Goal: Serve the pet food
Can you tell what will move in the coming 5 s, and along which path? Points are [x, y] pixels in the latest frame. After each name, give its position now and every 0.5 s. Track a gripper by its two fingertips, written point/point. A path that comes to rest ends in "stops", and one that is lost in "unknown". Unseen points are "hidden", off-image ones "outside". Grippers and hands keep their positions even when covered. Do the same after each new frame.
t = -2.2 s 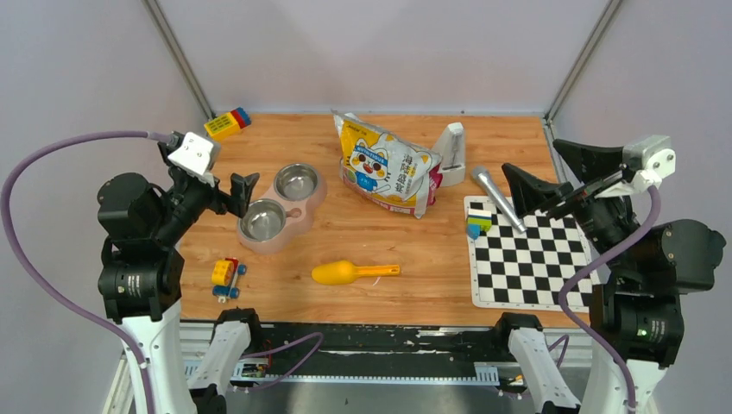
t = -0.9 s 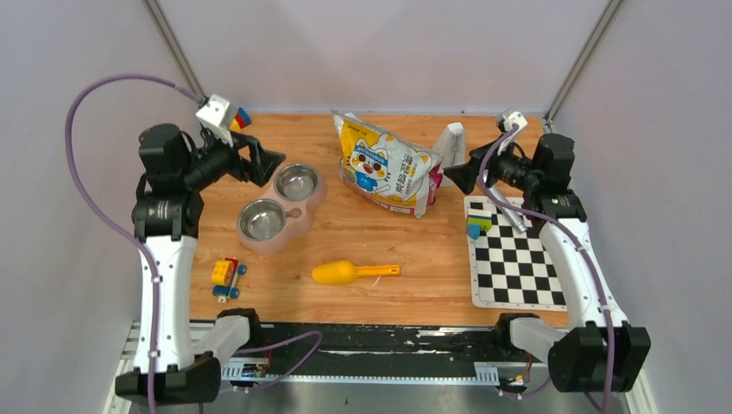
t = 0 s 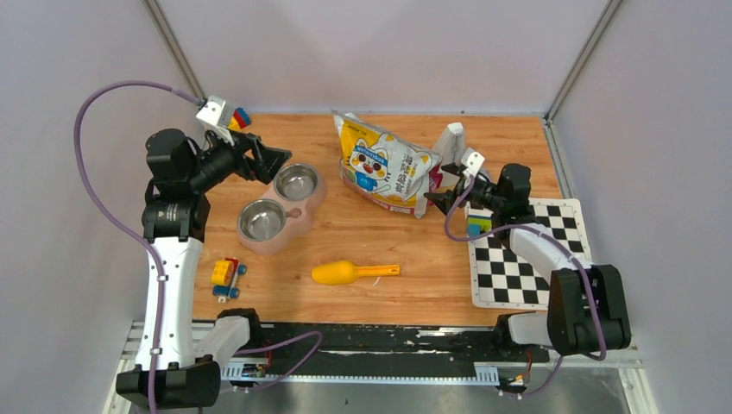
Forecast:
robot's left gripper: [263, 139]/[290, 151] [265, 139]/[292, 152] [267, 140]/[293, 151] [283, 140]/[307, 151] [303, 147]/[324, 159] [304, 152]/[326, 164] [305, 150]/[327, 162] [316, 147]/[337, 160] [340, 141]/[359, 152] [331, 125]/[353, 129] [326, 131]/[342, 128]
robot's right gripper: [423, 193]/[438, 168] [422, 176]/[425, 171] [426, 174]/[427, 174] [424, 183]/[425, 183] [426, 178]/[427, 177] [423, 175]/[426, 172] [426, 179]/[427, 179] [417, 188]/[418, 188] [415, 193]/[428, 179] [427, 185]/[436, 159] [413, 111]/[431, 89]

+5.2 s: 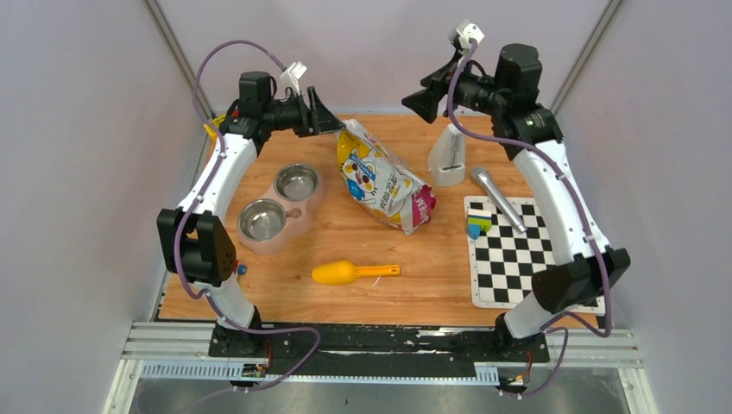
robot's left gripper: [335, 129]/[345, 126] [340, 131]/[347, 127] [358, 136]/[366, 136] [379, 164]/[385, 166] [379, 171]/[387, 173] [379, 171]/[387, 172] [382, 173]/[390, 175] [383, 174]/[392, 176] stops
robot's right gripper: [402, 100]/[418, 83] [365, 107]/[380, 93] [385, 128]/[400, 109] [399, 155]/[409, 143] [398, 166]/[407, 155] [399, 166]/[405, 159] [407, 156]/[411, 153] [401, 166]/[407, 159] stops

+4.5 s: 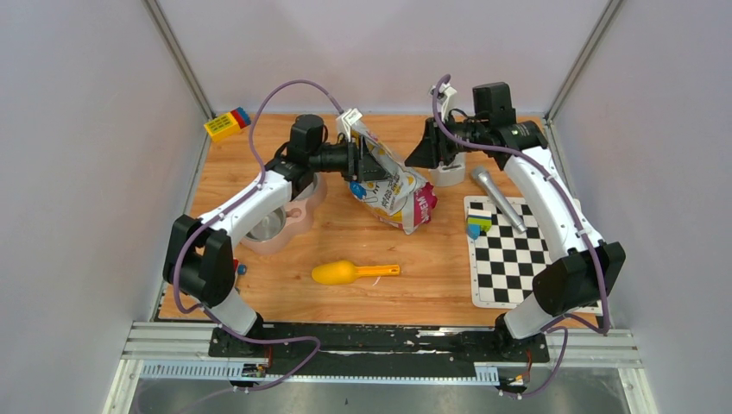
robot's left gripper: [384, 176]/[393, 177] [386, 178]/[395, 179] [386, 178]/[395, 179] [386, 178]/[395, 179] [386, 178]/[395, 179] [387, 179]/[396, 180] [387, 179]/[396, 180] [387, 179]/[396, 181] [392, 175]/[401, 176] [395, 162]/[404, 164] [391, 170]/[402, 169]

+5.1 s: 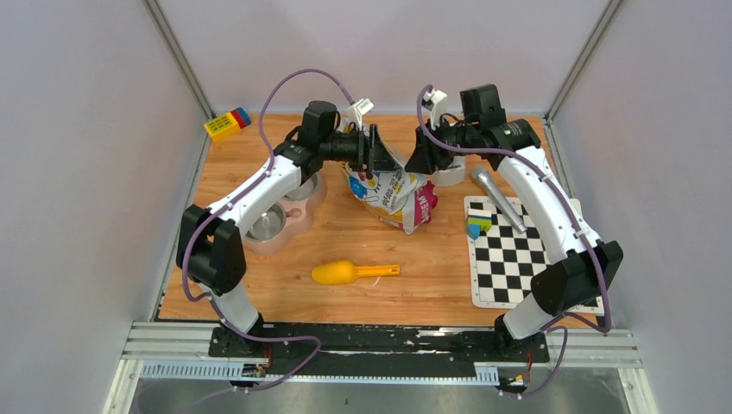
robot's left gripper: [391, 169]/[402, 169] [390, 170]/[401, 169] [390, 169]/[401, 169] [389, 170]/[401, 169] [389, 170]/[401, 169] [389, 170]/[401, 169] [389, 170]/[401, 169] [389, 169]/[401, 169] [389, 168]/[400, 168] [325, 121]/[340, 118] [331, 130]/[345, 127]
robot's right gripper: [406, 168]/[411, 163] [402, 167]/[408, 162] [402, 162]/[404, 161] [402, 161]/[403, 161] [405, 161]/[408, 159] [402, 154]/[407, 150] [401, 162]/[405, 158] [402, 164]/[406, 161] [400, 166]/[405, 162] [383, 124]/[393, 114] [355, 127]/[362, 122]

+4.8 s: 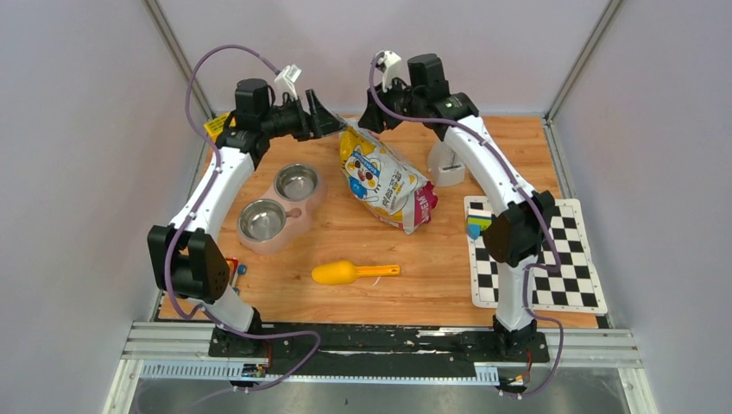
robot's left gripper: [331, 128]/[345, 126] [334, 132]/[347, 129] [351, 138]/[362, 134] [354, 139]/[364, 136] [355, 141]/[363, 139] [357, 141]/[365, 137] [360, 139]/[365, 137] [361, 138]/[366, 136] [363, 136]/[366, 134] stops
robot's right gripper: [359, 124]/[367, 118] [352, 124]/[359, 119] [363, 109]/[373, 104] [363, 109]/[373, 104] [360, 118]/[368, 113] [366, 128]/[372, 123] [361, 136]/[366, 131] [365, 133]/[369, 128] [367, 134]/[368, 132] stops

